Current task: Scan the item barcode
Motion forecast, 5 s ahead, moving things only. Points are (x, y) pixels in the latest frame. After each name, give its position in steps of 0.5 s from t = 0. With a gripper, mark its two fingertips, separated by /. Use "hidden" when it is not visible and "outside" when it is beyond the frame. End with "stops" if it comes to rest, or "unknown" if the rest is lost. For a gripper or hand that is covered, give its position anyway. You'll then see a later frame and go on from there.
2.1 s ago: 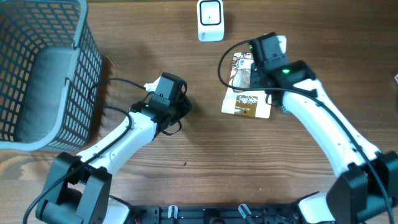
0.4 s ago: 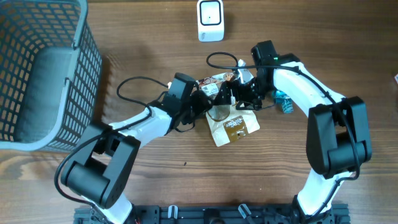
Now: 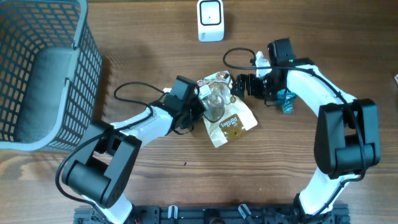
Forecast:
white and brown snack pouch: (226, 108) (221, 109) (251, 80) (255, 22) (231, 11) (223, 10) (308, 19) (362, 62) (386, 92) stops
robot's left gripper: (202, 111)/(202, 111) (202, 108)/(202, 108) (195, 107)/(205, 98) (172, 111)/(192, 98) stops
robot's right gripper: (232, 92)/(254, 95) (204, 99)/(216, 103) (241, 79)/(245, 80) outside (220, 7)/(222, 3) (211, 15)/(214, 12) outside outside (376, 27)/(388, 50) (268, 73)/(296, 71) (269, 85)/(287, 83)

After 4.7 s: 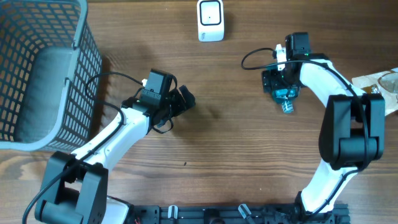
blue mouthwash bottle: (282, 86) (279, 86) (249, 58) (219, 30) (230, 25) (386, 55) (378, 78) (366, 67) stops
robot's right gripper: (266, 85)/(292, 81) (269, 84)/(287, 83) (245, 32)/(263, 32) (195, 11)/(214, 11) (210, 12)/(228, 15) (395, 41)/outside (383, 66)/outside (397, 42)/outside (334, 116)/(355, 146) (325, 107)/(355, 125) (278, 124)/(307, 113)

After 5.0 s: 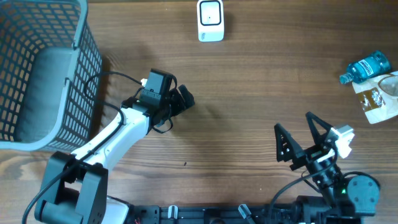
robot's left gripper: (169, 112)/(192, 98) (169, 112)/(192, 97) (169, 112)/(192, 97) (169, 112)/(192, 97) (169, 112)/(192, 97) (167, 115)/(191, 102) (138, 128)/(164, 128) (117, 119)/(146, 120) (106, 119)/(139, 119) (100, 120)/(134, 118) (100, 119)/(134, 118)
robot's right gripper: (278, 124)/(307, 113) (271, 122)/(300, 110) (271, 122)/(303, 111) (285, 115)/(320, 112) stops

